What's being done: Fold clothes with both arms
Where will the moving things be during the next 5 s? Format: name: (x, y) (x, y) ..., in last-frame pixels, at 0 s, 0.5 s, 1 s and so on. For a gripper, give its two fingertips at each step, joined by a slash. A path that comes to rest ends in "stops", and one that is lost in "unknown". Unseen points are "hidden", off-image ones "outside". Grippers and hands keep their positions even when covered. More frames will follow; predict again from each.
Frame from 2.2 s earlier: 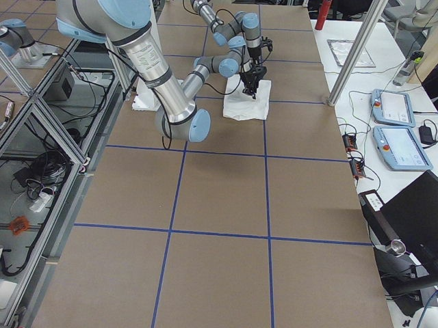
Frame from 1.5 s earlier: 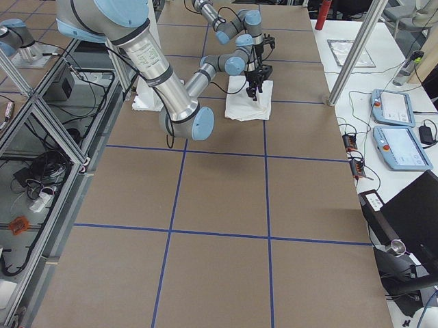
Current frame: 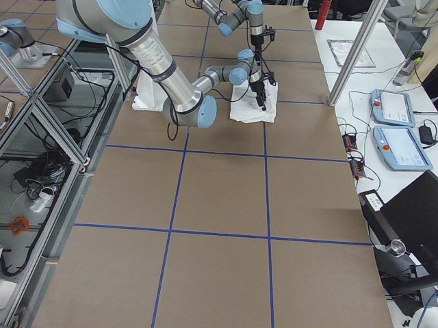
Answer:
white folded cloth: (254, 100) (261, 102) (262, 102) (262, 102) (262, 102) (262, 102) (263, 102) (263, 102) (264, 104) stops
robot's left gripper: (260, 59)/(258, 66) (259, 59)/(258, 66) (258, 66)/(258, 74) (262, 76)/(263, 84) (270, 79)/(273, 87) (290, 69)/(297, 76) (289, 63)/(293, 69) (283, 60)/(286, 65) stops
robot's right gripper: (270, 103)/(269, 111) (286, 94)/(286, 103) (290, 92)/(292, 101) (289, 96)/(291, 106) (288, 98)/(290, 109) (287, 101)/(288, 111) (280, 99)/(281, 109) (277, 99)/(277, 108) (275, 104)/(275, 110) (281, 110)/(281, 111) (287, 114)/(287, 114)

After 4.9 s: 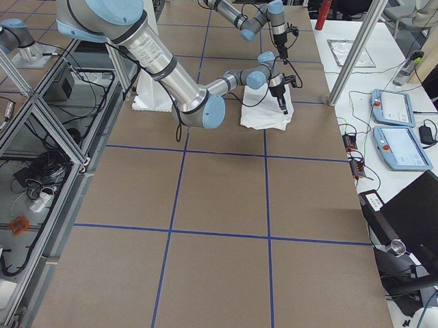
robot's left gripper: (282, 60)/(285, 65) (280, 59)/(283, 65) (273, 47)/(272, 54) (271, 13)/(266, 22) outside outside outside stops
robot's right gripper: (286, 114)/(286, 114) (287, 109)/(288, 113) (290, 100)/(293, 110) (289, 118)/(296, 132) (265, 168)/(274, 188) (241, 199)/(247, 222) (234, 205)/(240, 227) (230, 209)/(234, 232) stops

